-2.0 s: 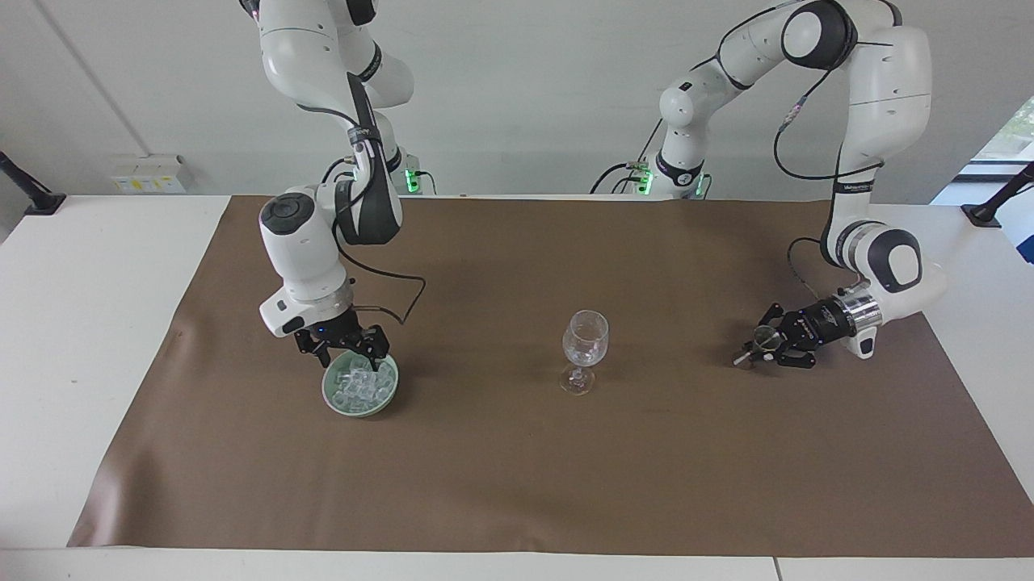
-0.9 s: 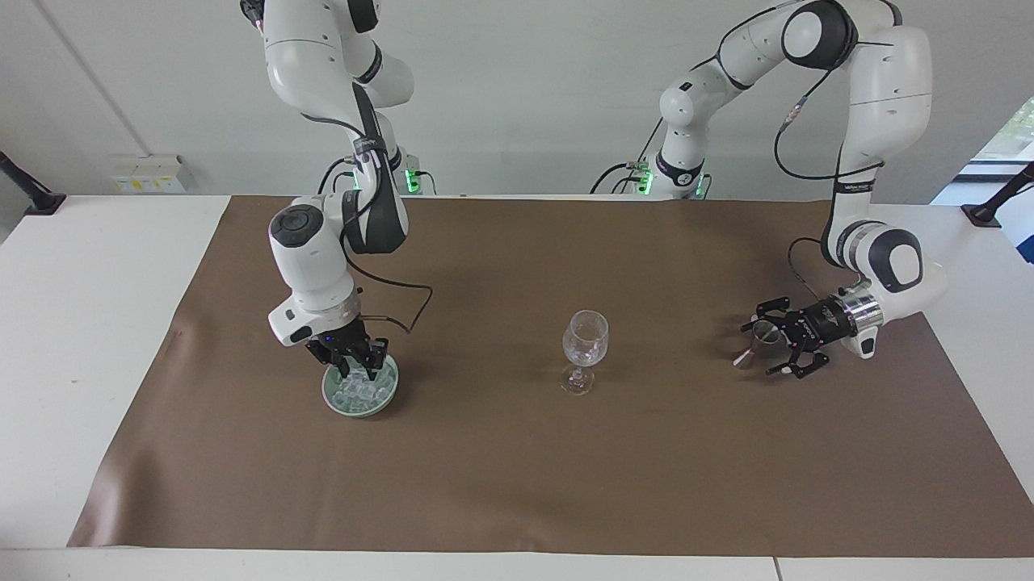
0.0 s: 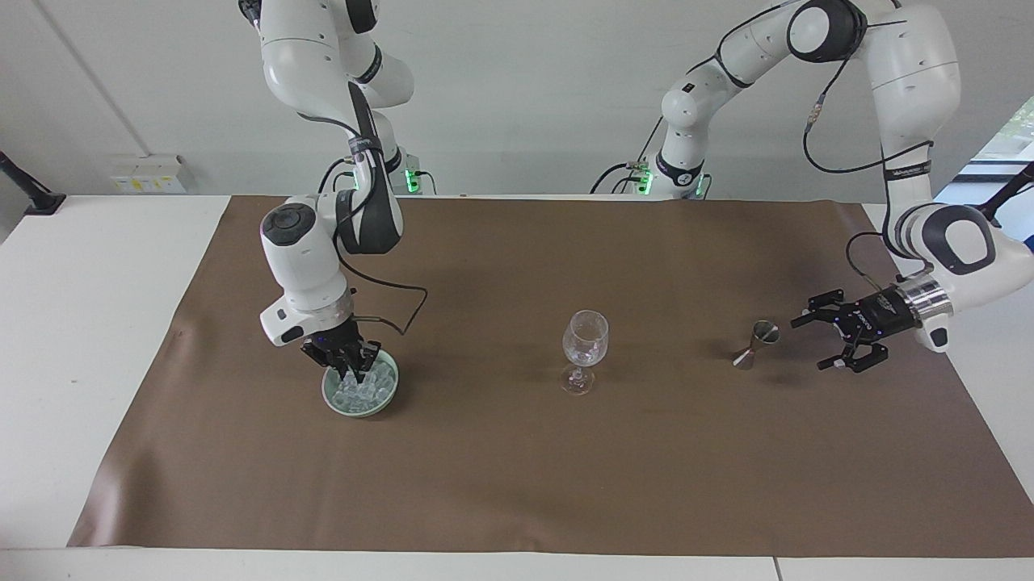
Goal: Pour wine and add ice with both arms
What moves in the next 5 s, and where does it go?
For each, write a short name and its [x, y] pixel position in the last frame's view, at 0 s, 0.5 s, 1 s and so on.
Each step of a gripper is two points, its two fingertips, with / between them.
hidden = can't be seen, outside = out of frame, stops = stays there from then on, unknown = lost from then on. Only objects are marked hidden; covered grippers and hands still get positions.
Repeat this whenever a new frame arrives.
clear ice cube: [351, 378] [360, 366] [473, 314] [539, 282] [570, 274] [586, 284] [590, 304] [588, 314] stops
robot's left gripper: [820, 366]/[795, 327] [861, 345]/[836, 313] [879, 314]/[861, 291] [872, 287]/[875, 271] [851, 271]/[878, 259] [832, 262]/[875, 253] [807, 253]/[859, 250] [816, 231]/[872, 232] [797, 226]/[857, 229] [775, 226]/[834, 231] [779, 228]/[836, 231]
robot's right gripper: [347, 378]/[360, 380] [356, 367]/[370, 367] [468, 316]/[483, 312] [530, 286]/[545, 282] [562, 275]/[577, 270] [578, 289]/[593, 283] [583, 309]/[598, 304] [580, 319]/[594, 313] stops

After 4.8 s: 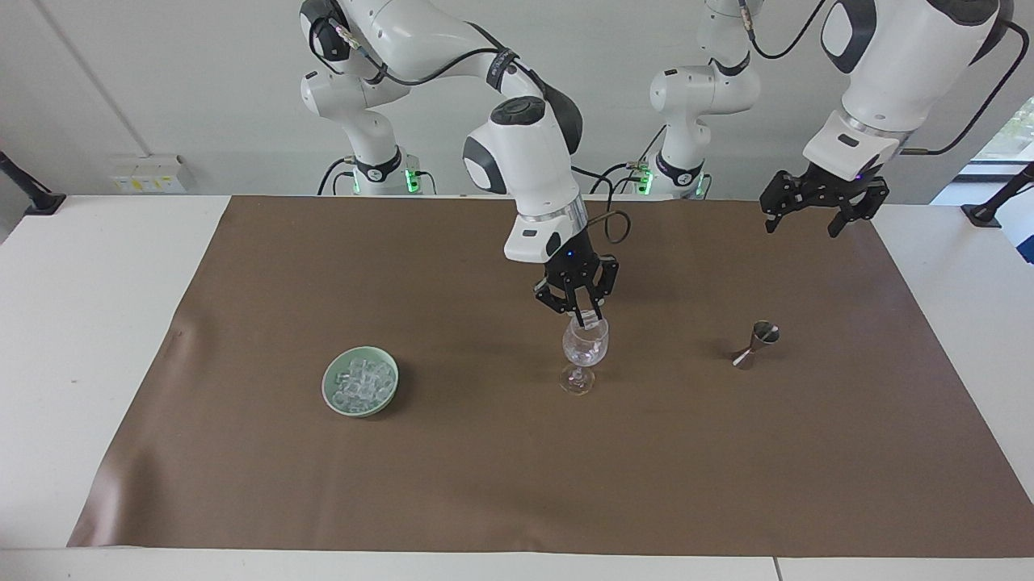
clear ice cube: [590, 320] [588, 320] [588, 320] [588, 320] [586, 340] [585, 350] stops
robot's left gripper: [774, 228]/[832, 232] [782, 226]/[838, 229] [787, 221]/[844, 224] [789, 214]/[847, 217] [790, 206]/[849, 209] stops
robot's right gripper: [583, 324]/[597, 318] [581, 325]/[595, 320] [581, 325]/[596, 320] [580, 325]/[596, 319] [579, 325]/[598, 319] [578, 326]/[598, 319] [521, 312]/[552, 303] [377, 290]/[438, 283] [310, 252]/[369, 250] [258, 233]/[314, 234] [247, 226]/[303, 227]

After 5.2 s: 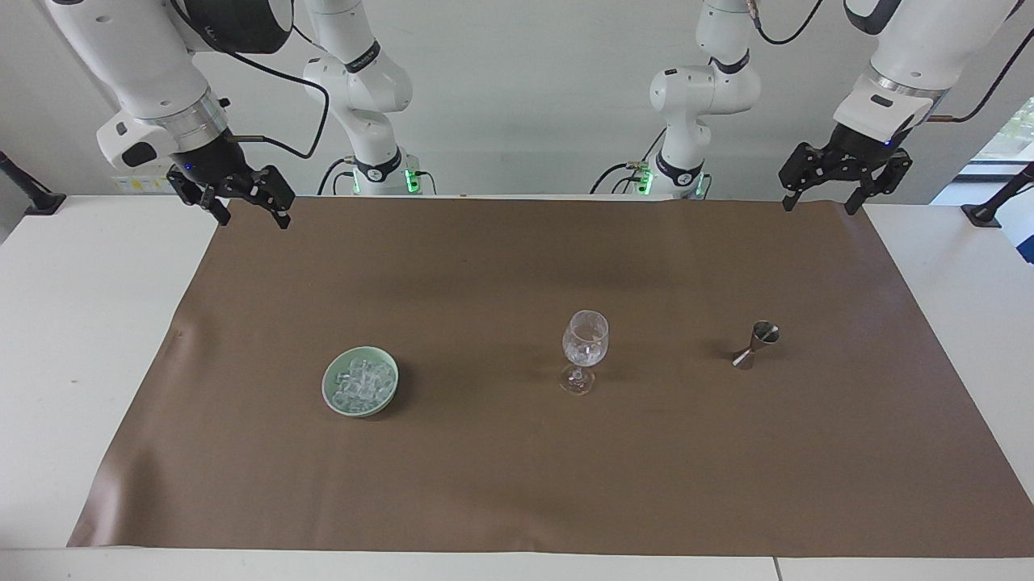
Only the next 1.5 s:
robot's right gripper: [228, 221]/[284, 224] [204, 218]/[261, 219] [191, 200]/[249, 200] [202, 199]/[261, 201]

